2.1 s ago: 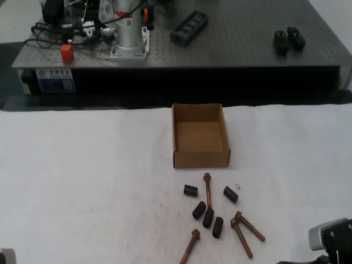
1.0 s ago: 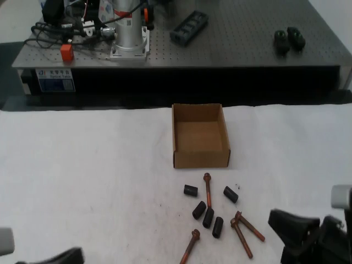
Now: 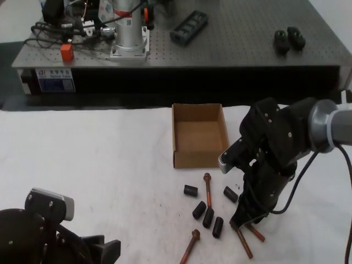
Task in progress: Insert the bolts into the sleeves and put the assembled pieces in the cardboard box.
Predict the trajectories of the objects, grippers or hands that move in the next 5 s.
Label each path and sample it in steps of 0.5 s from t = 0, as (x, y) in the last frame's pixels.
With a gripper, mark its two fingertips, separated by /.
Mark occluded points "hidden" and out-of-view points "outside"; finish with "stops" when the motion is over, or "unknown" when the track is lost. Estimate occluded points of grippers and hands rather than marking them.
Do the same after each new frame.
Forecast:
copper bolt: (250, 226) (260, 214) (269, 202) (281, 201) (302, 242) (302, 242) (302, 242) (271, 193) (241, 159) (226, 157) (211, 154)
black sleeve: (199, 210) (199, 210) (199, 210) (199, 210) (199, 210) (198, 210) (198, 210) (193, 197) (194, 180) (200, 167) (207, 153)
left gripper: (102, 238)/(118, 245) (118, 221)/(133, 227) (134, 204)/(147, 208) (154, 191)/(166, 195) (193, 197)/(206, 202) (193, 207)/(204, 215) (194, 209)/(203, 216) (189, 198)/(197, 203) (191, 181)/(199, 186) (200, 168)/(206, 174) (208, 154)/(213, 162)
right gripper: (244, 227)/(255, 219) (254, 214)/(264, 208) (265, 202)/(272, 197) (277, 201)/(284, 196) (298, 241)/(304, 236) (298, 241)/(304, 236) (298, 241)/(304, 236) (266, 191)/(271, 185) (237, 151)/(240, 145) (224, 142)/(227, 133) (210, 132)/(213, 122)

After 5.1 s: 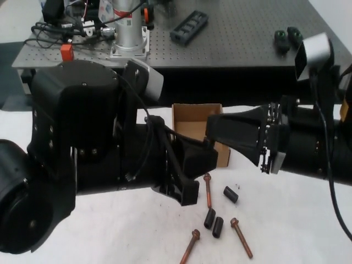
copper bolt: (208, 154) (212, 148) (216, 142) (218, 138) stops
copper bolt: (190, 248) (190, 248) (190, 248) (190, 248) (190, 248) (190, 248) (190, 248) (190, 248) (196, 219) (205, 170) (215, 121)
black sleeve: (208, 150) (212, 145) (216, 139) (218, 136) stops
black sleeve: (231, 194) (231, 194) (231, 194) (231, 194) (231, 194) (236, 193) (249, 194) (292, 201) (286, 198) (248, 186) (209, 175)
left gripper: (210, 151)/(215, 160) (211, 146)/(217, 151) (213, 142)/(220, 143) (202, 123)/(212, 124) (173, 85)/(186, 89) (164, 136)/(178, 142) (163, 201)/(179, 208) (180, 237)/(193, 243) (194, 217)/(203, 224) (205, 162)/(212, 167) (217, 106)/(221, 111)
right gripper: (207, 130)/(211, 120) (242, 163)/(246, 154) (278, 197)/(281, 188) (280, 212)/(286, 204) (234, 200)/(244, 193) (231, 198)/(241, 191) (247, 199)/(254, 192) (289, 205)/(296, 199) (283, 202)/(288, 196) (243, 193)/(248, 186) (203, 183)/(207, 175)

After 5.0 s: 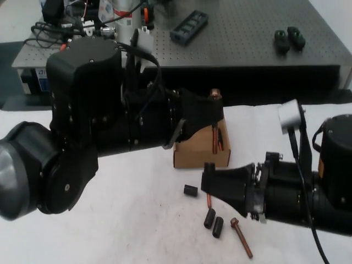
copper bolt: (215, 121) (214, 123) (213, 124) (235, 134) (217, 122) (208, 138) (205, 140) (205, 140) (205, 140) (205, 140) hidden
copper bolt: (241, 238) (241, 238) (241, 238) (241, 238) (241, 238) (241, 238) (241, 238) (243, 237) (260, 231) (305, 225) (316, 230)
black sleeve: (209, 175) (210, 162) (212, 155) (235, 125) (215, 117) (207, 135) (203, 137) (203, 137) (203, 137) (203, 137) hidden
left gripper: (217, 106)/(221, 111) (215, 108)/(219, 113) (215, 109)/(219, 114) (208, 122)/(212, 129) (177, 143)/(187, 151) (177, 143)/(187, 151) (177, 145)/(187, 152) (176, 150)/(187, 157) (178, 172)/(191, 178) (195, 198)/(209, 203) (203, 213)/(214, 220)
right gripper: (203, 183)/(207, 175) (204, 171)/(208, 163) (205, 163)/(210, 156) (229, 133)/(234, 127) (212, 119)/(219, 117) (203, 134)/(215, 132) (234, 148)/(247, 144) (237, 236)/(248, 230) (256, 230)/(262, 226) (301, 223)/(307, 219) (312, 228)/(318, 224)

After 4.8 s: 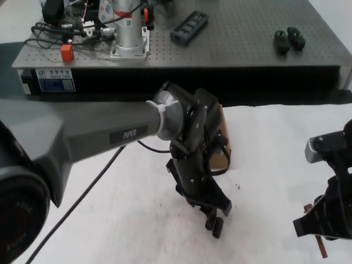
copper bolt: (316, 230) (316, 230) (315, 231) (289, 198) (239, 98) (235, 109) (233, 123) (204, 97) (202, 110) (200, 136) (185, 145)
black sleeve: (211, 220) (209, 219) (208, 218) (210, 201) (223, 160) (228, 153) (228, 157) (203, 101) (203, 107) (201, 134) (185, 144)
left gripper: (202, 209)/(215, 216) (203, 218)/(214, 225) (203, 219)/(212, 224) (206, 203)/(213, 208) (223, 160)/(227, 167) (228, 154)/(233, 161) (229, 159)/(234, 166) (201, 103)/(208, 108) (199, 110)/(207, 111) (197, 140)/(207, 140) (179, 98)/(194, 99)
right gripper: (311, 228)/(318, 224) (312, 228)/(318, 224) (311, 228)/(317, 224) (283, 194)/(290, 189) (235, 91)/(239, 84) (232, 101)/(237, 94) (230, 114)/(234, 107) (261, 141)/(264, 131) (283, 190)/(286, 182) (285, 210)/(289, 201) (254, 219)/(266, 209)

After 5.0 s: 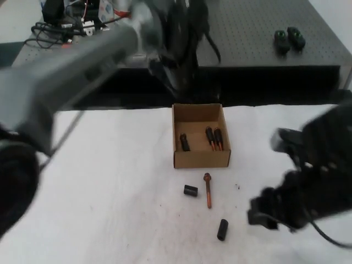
copper bolt: (208, 190) (208, 190) (209, 190) (223, 186) (279, 177) (308, 196) (308, 196) (269, 148) (247, 113) (246, 115) (238, 140)
black sleeve: (223, 230) (223, 230) (223, 230) (223, 230) (223, 230) (223, 230) (220, 228) (224, 190) (245, 160) (243, 150) (239, 137)
left gripper: (179, 98)/(194, 99) (137, 150)/(150, 153) (131, 167)/(144, 170) (161, 184)/(175, 184) (205, 214)/(219, 218) (214, 224)/(227, 234) (216, 231)/(223, 235) (219, 195)/(228, 196) (245, 160)/(250, 166) (244, 150)/(249, 156) (239, 138)/(244, 145)
right gripper: (254, 219)/(266, 209) (204, 184)/(217, 180) (206, 193)/(214, 189) (220, 188)/(227, 184) (275, 175)/(281, 172) (303, 194)/(310, 190) (303, 194)/(310, 190) (265, 147)/(269, 140) (242, 112)/(246, 105) (240, 113)/(245, 106) (234, 114)/(238, 104)

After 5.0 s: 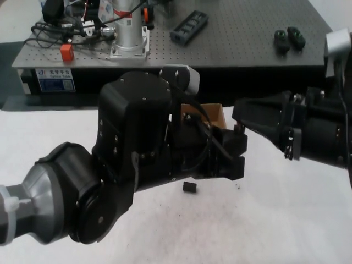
copper bolt: (238, 140) (196, 100) (202, 134) (205, 139) (205, 139) (205, 139) (205, 139) (205, 139) hidden (205, 139) hidden
black sleeve: (239, 137) (197, 96) (202, 131) (205, 136) (205, 136) (205, 136) (205, 136) (205, 136) hidden (205, 136) hidden
black sleeve: (190, 187) (190, 187) (190, 187) (190, 187) (190, 187) (202, 178) (214, 168) (225, 159) (297, 213) (313, 228) (308, 245)
left gripper: (239, 138)/(244, 145) (194, 97)/(201, 100) (197, 135)/(206, 135) (196, 120)/(209, 122) (114, 101)/(132, 103) (128, 138)/(144, 141) (142, 175)/(156, 178) (156, 211)/(168, 215) (205, 253)/(215, 256) (220, 263)/(227, 263) (218, 232)/(225, 236)
right gripper: (234, 114)/(238, 104) (284, 160)/(288, 151) (296, 218)/(299, 210) (272, 245)/(276, 235) (203, 185)/(217, 179) (210, 178)/(221, 171) (216, 171)/(225, 164) (223, 163)/(229, 157) (294, 217)/(300, 210) (310, 232)/(316, 225) (304, 250)/(309, 241)

